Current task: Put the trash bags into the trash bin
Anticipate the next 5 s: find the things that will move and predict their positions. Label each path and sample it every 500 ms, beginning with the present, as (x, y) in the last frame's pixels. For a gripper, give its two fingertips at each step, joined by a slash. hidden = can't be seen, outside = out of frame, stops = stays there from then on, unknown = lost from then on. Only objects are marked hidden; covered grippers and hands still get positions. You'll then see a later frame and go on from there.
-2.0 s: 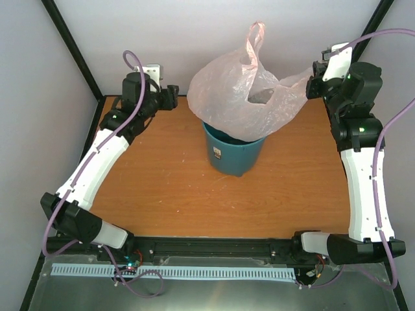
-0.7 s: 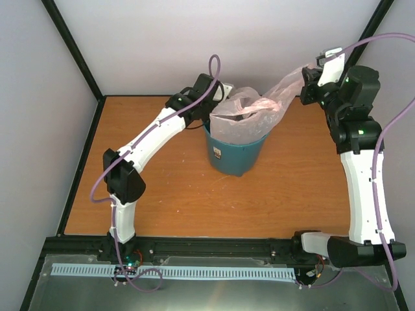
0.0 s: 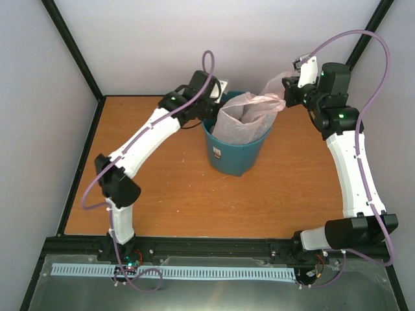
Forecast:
pink translucent trash bag: (249, 115) (248, 115) (243, 119) (236, 123) (231, 143) (233, 150) stops
teal trash bin: (236, 133) (236, 133) (233, 139) (230, 144) (222, 152) (224, 159) stops
robot's left gripper: (221, 110)/(233, 113) (178, 107)/(194, 108) (193, 114)/(204, 113) (200, 114)/(202, 114) (189, 128)/(191, 128) (184, 141)/(193, 138) (163, 121)/(178, 127) (204, 114)/(212, 138) (249, 144)/(254, 169) (232, 127)/(241, 152) (228, 122)/(233, 130)
robot's right gripper: (283, 80)/(284, 80) (283, 80)/(284, 80) (281, 80)/(282, 80) (278, 82)/(278, 82) (258, 104)/(259, 104) (261, 116)/(261, 116) (271, 119)/(272, 119) (266, 140)/(266, 140) stops

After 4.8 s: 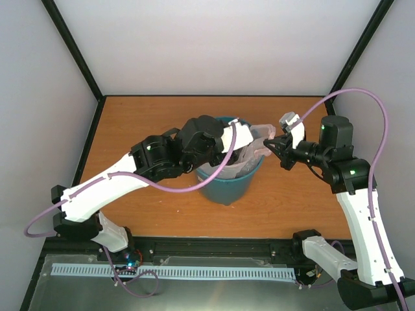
pink translucent trash bag: (235, 154) (231, 151) (227, 147) (225, 148) (226, 151) (227, 150) (226, 150) (224, 151) (223, 152) (223, 153) (225, 160)
robot's left gripper: (228, 126)/(236, 141) (223, 118)/(223, 118) (176, 102)/(176, 102) (172, 113)/(172, 113) (170, 139)/(171, 139) (175, 132)/(176, 132) (180, 130)/(180, 131) (181, 130)/(181, 130) (180, 130)/(180, 130) (172, 136)/(172, 136) (171, 158)/(171, 158)
robot's right gripper: (265, 142)/(265, 142) (265, 139)/(266, 138) (271, 118)/(272, 118) (275, 126)/(275, 125) (277, 146)/(278, 145) (290, 142)/(301, 130) (257, 145)/(260, 137) (249, 146)/(252, 135) (249, 144)/(251, 137) (259, 153)/(260, 152) (256, 185)/(256, 184)

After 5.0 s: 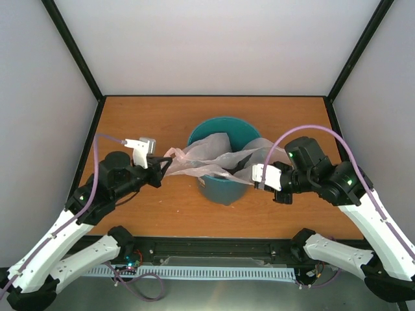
pink translucent trash bag: (226, 160) (224, 163) (222, 161) (221, 161) (221, 161) (222, 161) (222, 161) (222, 160) (223, 151) stops
robot's left gripper: (171, 159)/(171, 159) (173, 164)/(173, 164) (169, 160)/(169, 160) (158, 156)/(169, 156) (156, 152)/(171, 155) (163, 155)/(178, 162) (163, 158)/(176, 166) (167, 157)/(168, 157) (171, 134)/(171, 134) (173, 119)/(173, 119) (177, 138)/(177, 138)
robot's right gripper: (256, 186)/(256, 185) (255, 190)/(255, 190) (252, 189)/(252, 188) (251, 198)/(252, 184) (250, 179)/(255, 161) (250, 161)/(256, 147) (249, 162)/(254, 144) (246, 144)/(246, 143) (249, 119)/(249, 118) (251, 113)/(252, 112) (250, 122)/(251, 121)

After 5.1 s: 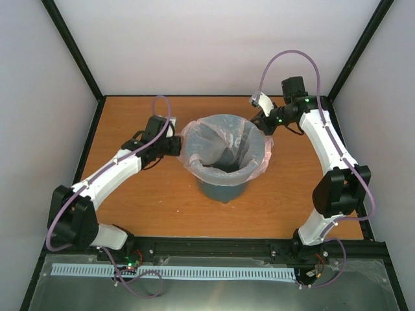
robot's left gripper: (176, 143)/(176, 143) (177, 148)/(177, 148) (178, 148)/(179, 148) (180, 148)/(181, 148) (181, 148)/(181, 148) (181, 150)/(181, 150) (188, 173)/(188, 173) (190, 176)/(190, 176) (176, 170)/(185, 170) (161, 169)/(176, 168) (188, 175)/(190, 176)
robot's right gripper: (250, 125)/(250, 124) (265, 125)/(273, 118) (272, 154)/(286, 145) (268, 158)/(273, 153) (264, 162)/(269, 154) (267, 154)/(268, 154) (262, 170)/(262, 169) (259, 174)/(259, 174) (262, 170)/(263, 169) (264, 167)/(272, 162) (259, 180)/(264, 170)

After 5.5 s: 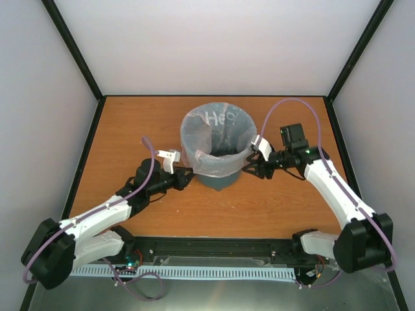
pink translucent trash bag: (219, 139) (213, 125) (213, 126) (216, 126) (226, 127) stops
teal trash bin: (219, 145) (215, 132) (215, 132) (219, 131) (231, 131) stops
robot's left gripper: (195, 171)/(197, 171) (194, 157)/(199, 158) (160, 155)/(174, 153) (174, 149)/(184, 146) (191, 152)/(201, 151) (178, 157)/(188, 154) stops
robot's right gripper: (243, 170)/(247, 161) (241, 147)/(249, 139) (252, 129)/(261, 119) (220, 108)/(222, 105) (220, 132)/(221, 130) (227, 150)/(228, 149) (230, 158)/(231, 156) (231, 149)/(232, 147) (228, 137)/(229, 136) (222, 117)/(224, 116) (230, 101)/(233, 100)

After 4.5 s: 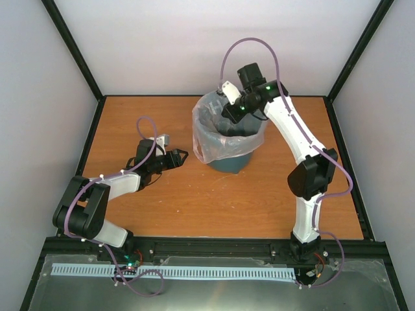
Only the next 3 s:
robot's left gripper: (177, 156)/(187, 153) (177, 155)/(187, 153) (179, 150)/(188, 149) (198, 161)/(206, 161) (187, 155)/(199, 154) (168, 133)/(185, 132) (147, 136)/(169, 138)
robot's right gripper: (223, 116)/(224, 115) (234, 100)/(236, 99) (270, 112)/(279, 111) (256, 137)/(262, 137) (274, 130)/(282, 130) (285, 109)/(305, 107) (288, 133)/(311, 136)

